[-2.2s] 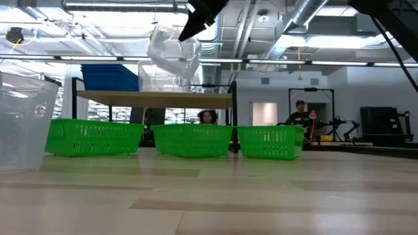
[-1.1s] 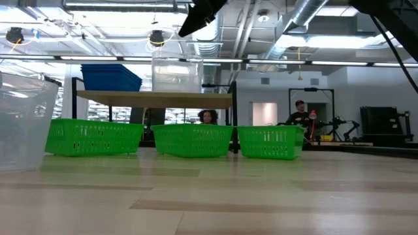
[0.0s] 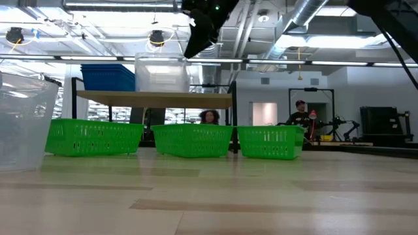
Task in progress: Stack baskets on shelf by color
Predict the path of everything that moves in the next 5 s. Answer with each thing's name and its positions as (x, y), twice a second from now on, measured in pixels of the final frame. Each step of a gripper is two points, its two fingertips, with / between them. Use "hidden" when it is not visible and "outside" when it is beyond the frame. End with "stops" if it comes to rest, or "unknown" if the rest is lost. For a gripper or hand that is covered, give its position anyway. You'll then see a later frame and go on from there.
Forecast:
clear plastic bin: (24, 122) (24, 122) (24, 122) (24, 122) (24, 122) (24, 122) (53, 121) (82, 120) (111, 119) stops
robot's left gripper: outside outside outside outside outside outside (20, 104)/(25, 97) (230, 39)/outside outside outside outside
robot's right gripper: (186, 57)/(188, 58) (191, 40)/(194, 43) (205, 12)/(209, 18) outside outside outside outside outside outside outside (266, 92)/(221, 89)

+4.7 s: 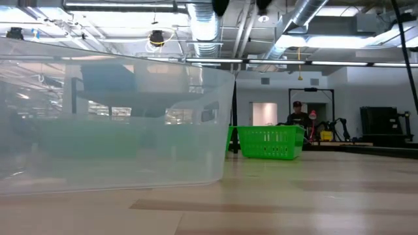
clear plastic bin: (111, 119) (111, 119) (125, 120) (133, 120) (131, 121) (136, 109) (151, 78) (166, 46) (176, 34) (174, 45) (167, 53)
green plastic basket: (193, 140) (193, 140) (193, 140) (193, 140) (193, 140) (194, 140) (199, 140) (204, 140) stops
robot's right gripper: (278, 19)/(233, 23) (261, 109)/(221, 107) (192, 74)/(183, 83) (167, 15)/(158, 44) (222, 95)/(189, 105) (213, 146)/(209, 146) outside outside (172, 40)/(172, 40) (170, 42)/(171, 43) (171, 43)/(173, 44)

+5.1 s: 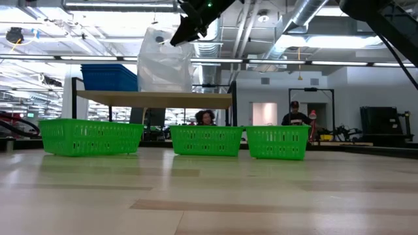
clear plastic bin: (166, 54) (166, 54) (166, 56) (166, 60) (166, 64) stops
green plastic basket: (277, 142) (277, 142) (277, 142) (277, 142) (277, 142) (277, 142) (277, 142) (277, 142) (287, 136) (251, 59) (229, 53)
robot's left gripper: outside (97, 5)/outside (99, 7)/outside (99, 8)/outside (99, 8)/outside (97, 10)/outside stops
robot's right gripper: (171, 44)/(174, 45) (173, 11)/(178, 15) (146, 21)/(151, 23) (157, 8)/(162, 10) (244, 19)/(247, 25) (281, 66)/(281, 71) (282, 109)/(282, 114) (289, 132)/(288, 135) (307, 157)/(307, 156) (257, 58)/(257, 58) (217, 73)/(217, 73)

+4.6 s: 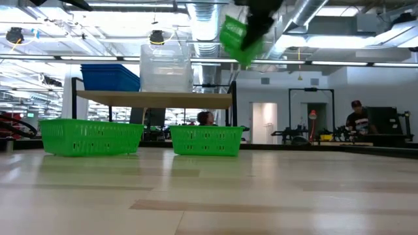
clear plastic bin: (167, 72) (165, 72) (163, 72) (163, 72) (163, 72) (163, 72) (163, 72) (163, 72) (159, 72) (150, 72) (148, 72)
clear plastic bin: (167, 76) (165, 76) (163, 76) (163, 76) (163, 76) (163, 76) (163, 76) (163, 76) (160, 76) (150, 75) (148, 75)
clear plastic bin: (166, 65) (164, 65) (162, 65) (162, 65) (162, 65) (162, 65) (162, 65) (162, 65) (158, 65) (148, 65) (146, 65)
green plastic basket: (241, 40) (226, 56) (210, 72) (209, 73) (209, 78) (210, 82) (210, 83) (210, 83) (207, 82) (197, 81) (195, 81)
wooden shelf with black frame: (155, 108) (155, 108) (155, 108) (155, 108) (155, 108) (155, 108) (155, 108) (155, 108) (151, 108) (142, 107) (140, 107)
stack of blue baskets: (110, 78) (110, 78) (110, 78) (110, 78) (110, 78) (110, 78) (110, 78) (110, 78) (107, 78) (98, 78) (96, 78)
robot's right gripper: (242, 52)/(242, 52) (213, 75)/(213, 75) (214, 82)/(214, 82) (213, 82)/(213, 82) (213, 84)/(213, 84) (215, 53)/(216, 57) (229, 57)/(229, 60) (253, 66)/(246, 75) (258, 125)/(256, 126) (247, 110)/(240, 112) (244, 118)/(231, 117)

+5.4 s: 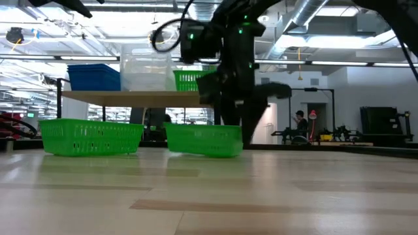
green plastic basket: (204, 140) (236, 114) (224, 7) (214, 46) (206, 55) (210, 59) (198, 79) stops
green plastic basket: (91, 138) (91, 138) (91, 138) (91, 138) (91, 138) (91, 138) (91, 138) (91, 138) (91, 138) (99, 137) (112, 136)
robot's right gripper: (252, 143)/(238, 142) (259, 105)/(258, 105) outside (198, 33)/(198, 33) (193, 49)/(193, 49) (195, 50)/(195, 51) (195, 54)/(196, 55) (181, 21)/(181, 25) (126, 67)/(126, 68) (127, 128)/(123, 123) (135, 138)/(134, 137)

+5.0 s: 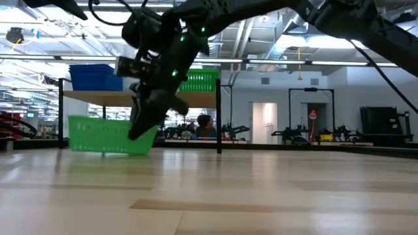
green plastic basket: (112, 136) (150, 101) (188, 66) (208, 49) (202, 56) (198, 64) (198, 74) stops
robot's left gripper: (90, 19)/(100, 5) (89, 19)/(99, 5) (93, 18)/(101, 6) (94, 19)/(104, 8) (96, 17)/(106, 7) (94, 19)/(103, 11) (93, 18)/(103, 10) (94, 8)/outside outside (100, 16)/outside (97, 48)/(98, 30)
robot's right gripper: (135, 138)/(134, 137) (198, 31)/(198, 31) (234, 39)/(233, 39) (227, 52)/(226, 51) (223, 60)/(221, 60) (218, 62)/(214, 59) (222, 62)/(210, 55) (227, 38)/(223, 34) outside outside (311, 5)/(302, 25)

